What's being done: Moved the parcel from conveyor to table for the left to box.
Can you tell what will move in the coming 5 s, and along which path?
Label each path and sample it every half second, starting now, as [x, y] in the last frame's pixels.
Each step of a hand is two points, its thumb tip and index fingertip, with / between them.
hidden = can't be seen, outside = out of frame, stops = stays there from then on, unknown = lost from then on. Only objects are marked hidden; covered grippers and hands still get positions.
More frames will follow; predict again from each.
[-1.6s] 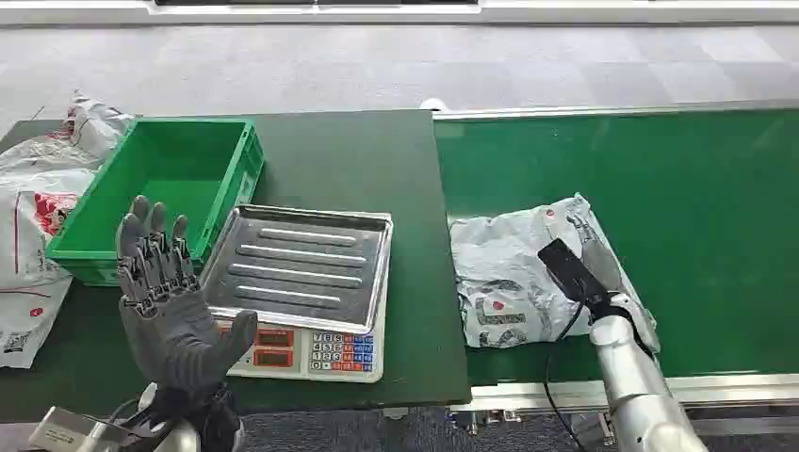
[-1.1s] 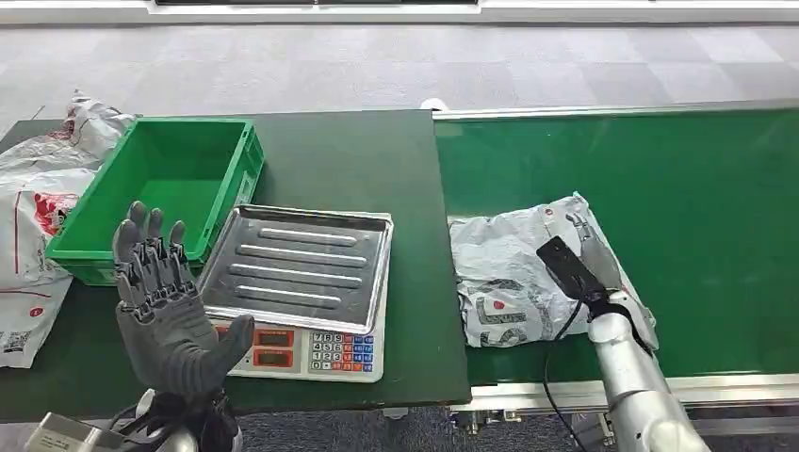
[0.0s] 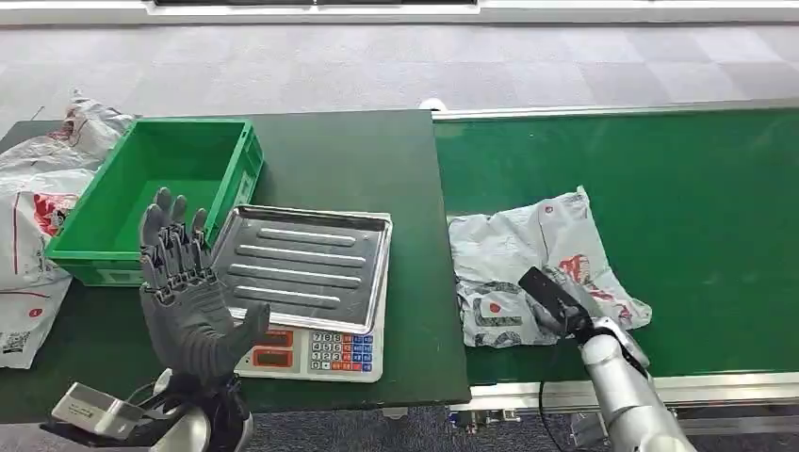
grey plastic mailer parcel: [542, 272] [522, 281] [508, 262] [504, 201] [499, 140] [451, 164] [402, 187] [380, 205] [358, 221] [330, 240] [290, 265]
left robot hand: [261, 306]/[152, 207] [265, 301]/[160, 205] [271, 298]/[169, 203] [279, 298]/[179, 201] [287, 297]/[188, 200] [282, 306]/[181, 209] [277, 315]/[174, 218] [155, 317]/[77, 228] [57, 320]/[0, 235] outside outside
right robot hand: [534, 306]/[546, 268] [512, 322]/[514, 294] [503, 314]/[501, 291] [511, 268]/[516, 244] [519, 222]/[531, 197] [469, 227]/[474, 200] [418, 231]/[418, 204] [390, 243]/[386, 219] [365, 255]/[355, 233] [343, 262]/[332, 240] [318, 272]/[303, 248]

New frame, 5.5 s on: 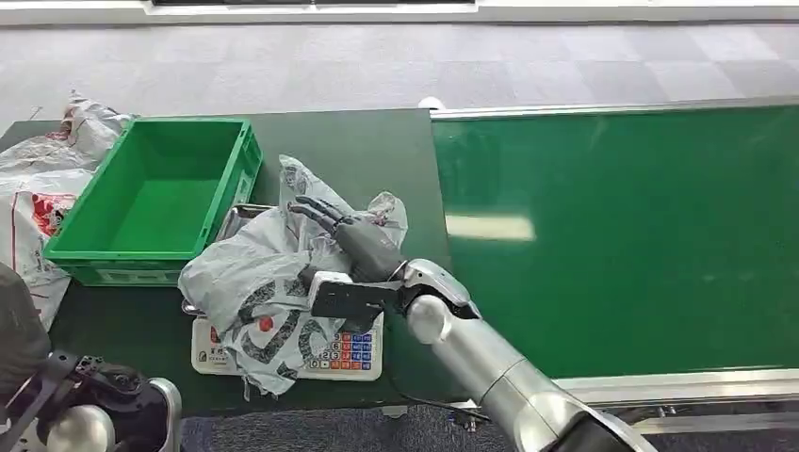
grey plastic mailer parcel: [290, 275] [293, 278] [296, 281] [304, 278] [302, 278] [240, 216] [141, 113] [224, 154] [290, 188] [310, 184] [315, 184]
left robot hand: outside outside [351, 310]/[341, 225] [375, 335]/[396, 266] [373, 316]/[386, 289] [319, 220]/[320, 200] [234, 78]/[225, 55] [259, 75]/[216, 25] [304, 136]/[267, 71] [369, 216]/[384, 147] [378, 222]/[393, 169]
right robot hand: [306, 273]/[291, 206] [401, 240]/[414, 151] [496, 206]/[537, 97] [534, 192]/[587, 75] [531, 197]/[584, 81] [509, 195]/[555, 86] [474, 190]/[511, 91] [431, 210]/[453, 113] [420, 222]/[434, 130] [424, 227]/[434, 136] [432, 233]/[444, 145]

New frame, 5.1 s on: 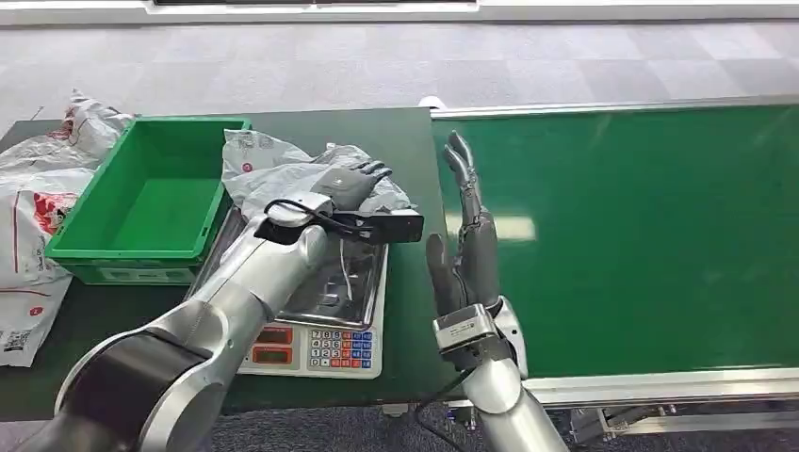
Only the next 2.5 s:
grey plastic mailer parcel: [315, 184] [315, 184] [314, 184] [288, 167] [225, 124] [162, 82]
left robot hand: [377, 220]/[390, 171] [370, 190]/[351, 130] [353, 210]/[340, 172] [311, 198]/[300, 175] [224, 145]/[202, 119] [137, 93]/[104, 62]
right robot hand: [434, 235]/[447, 147] [445, 240]/[461, 151] [452, 237]/[468, 149] [454, 237]/[471, 150] [454, 243]/[471, 156] [454, 250]/[471, 162]

